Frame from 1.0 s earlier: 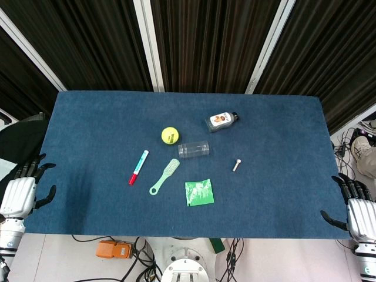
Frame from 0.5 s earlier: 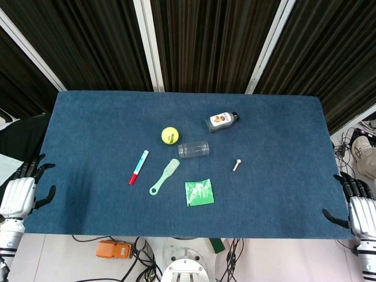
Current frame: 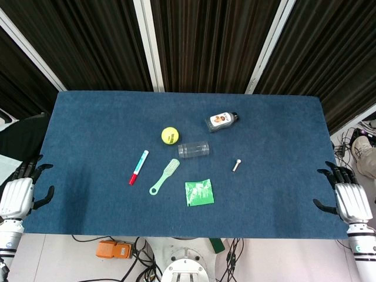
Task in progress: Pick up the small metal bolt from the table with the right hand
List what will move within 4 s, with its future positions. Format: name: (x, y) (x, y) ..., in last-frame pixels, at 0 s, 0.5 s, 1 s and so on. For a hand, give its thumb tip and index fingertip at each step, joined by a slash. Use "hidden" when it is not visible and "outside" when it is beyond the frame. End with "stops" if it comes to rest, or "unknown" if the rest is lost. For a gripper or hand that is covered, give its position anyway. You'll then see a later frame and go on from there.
small metal bolt: (237, 165) (237, 165) (237, 165) (237, 165) (237, 165) (237, 166) (237, 166) (236, 156) (235, 137)
right robot hand: (314, 200)/(317, 170) (288, 164)/(284, 143) (255, 158)/(247, 145) (237, 168)/(231, 159) (238, 167)/(234, 160) (238, 166)/(234, 160) (239, 166)/(235, 160) (237, 157)/(235, 152) (236, 139)/(234, 133)

